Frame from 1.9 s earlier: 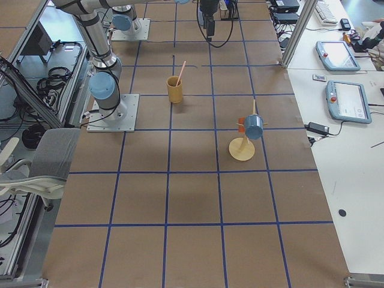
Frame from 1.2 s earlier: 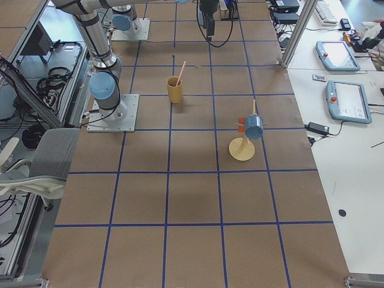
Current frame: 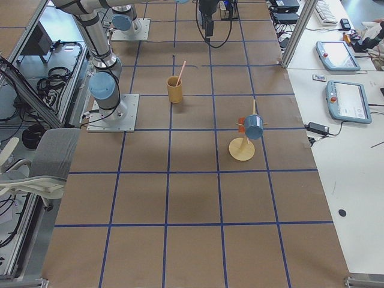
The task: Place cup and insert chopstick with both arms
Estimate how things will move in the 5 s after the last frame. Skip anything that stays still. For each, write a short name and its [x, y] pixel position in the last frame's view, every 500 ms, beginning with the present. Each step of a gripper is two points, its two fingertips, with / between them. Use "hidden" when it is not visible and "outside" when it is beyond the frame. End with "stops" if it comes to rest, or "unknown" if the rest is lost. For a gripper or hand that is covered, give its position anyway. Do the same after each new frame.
light blue cup: [203, 17] [203, 17] hidden hidden hidden hidden [205, 13] [206, 23] [208, 37] [210, 51] [211, 56]
robot's left gripper: outside outside outside outside/[209, 7] [206, 10]/[205, 18] [202, 13]/[202, 20] [204, 17]/[204, 17] [212, 23]/[212, 24] [212, 43]/[212, 43] [213, 53]/[213, 53] [215, 57]/[217, 58]
robot's right gripper: [205, 30]/[207, 42] [204, 30]/[207, 42] [204, 30]/[207, 42] [204, 30]/[207, 42] [201, 35]/[204, 47] [194, 41]/[196, 52] [189, 50]/[192, 61] [191, 55]/[195, 66] [190, 64]/[193, 74] [189, 63]/[193, 73] [186, 63]/[190, 72]

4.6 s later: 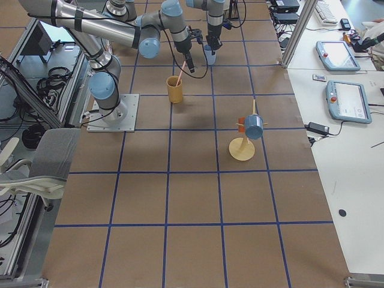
pink chopstick: [179, 78] [179, 78] [179, 78] [179, 78] [179, 78] [179, 77] [179, 74] [179, 71] [185, 65] [199, 52] [213, 40]
robot's left gripper: [214, 55]/[214, 55] [214, 56]/[218, 59] [217, 42]/[224, 49] [219, 6]/[223, 13] outside/[207, 3] outside outside outside stops
robot's right gripper: [189, 62]/[193, 72] [185, 64]/[188, 73] [185, 64]/[187, 71] [185, 64]/[187, 69] [185, 64]/[187, 69] [186, 65]/[187, 68] [187, 65]/[187, 66] [188, 59]/[188, 60] [192, 49]/[192, 50] [201, 35]/[201, 36] [219, 22]/[220, 23]

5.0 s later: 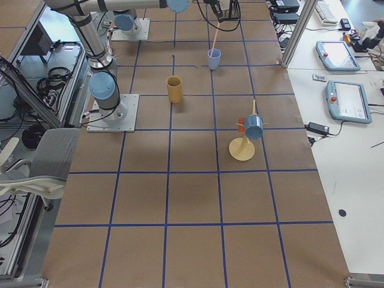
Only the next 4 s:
pink chopstick: [215, 39] [216, 39] [218, 40] [220, 40] [220, 43] [220, 46] stops
robot's right gripper: [221, 21]/[221, 22] [227, 17]/[228, 18] [227, 21]/[227, 22] [225, 24]/[226, 25] [223, 19]/[225, 23] [219, 14]/[224, 26] [207, 25]/[210, 37] [196, 38]/[197, 49] [194, 43]/[193, 54]

